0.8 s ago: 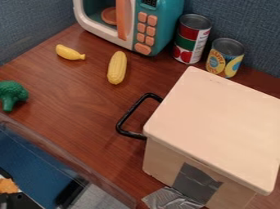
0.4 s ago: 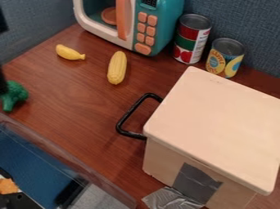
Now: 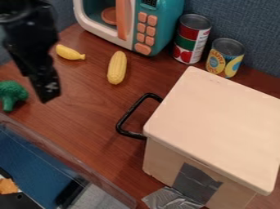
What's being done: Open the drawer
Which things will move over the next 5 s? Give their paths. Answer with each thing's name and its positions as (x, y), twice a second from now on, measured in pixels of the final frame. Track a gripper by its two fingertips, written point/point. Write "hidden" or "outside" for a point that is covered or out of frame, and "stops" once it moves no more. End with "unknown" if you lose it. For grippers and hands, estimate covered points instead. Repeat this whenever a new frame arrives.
wooden drawer with red front and black handle: (200, 130) (200, 130) (200, 130) (200, 130) (200, 130) (193, 127) (180, 122) (167, 118) (155, 113) (146, 110) (146, 110)
black robot gripper: (25, 75)/(47, 101) (79, 82)/(104, 103) (106, 95)/(132, 114) (119, 109)/(137, 122) (124, 117)/(132, 123) (114, 114)/(121, 119) (98, 108)/(105, 113) (83, 103)/(90, 107) (69, 98)/(76, 102) (59, 96)/(66, 100) (58, 100)/(66, 104)

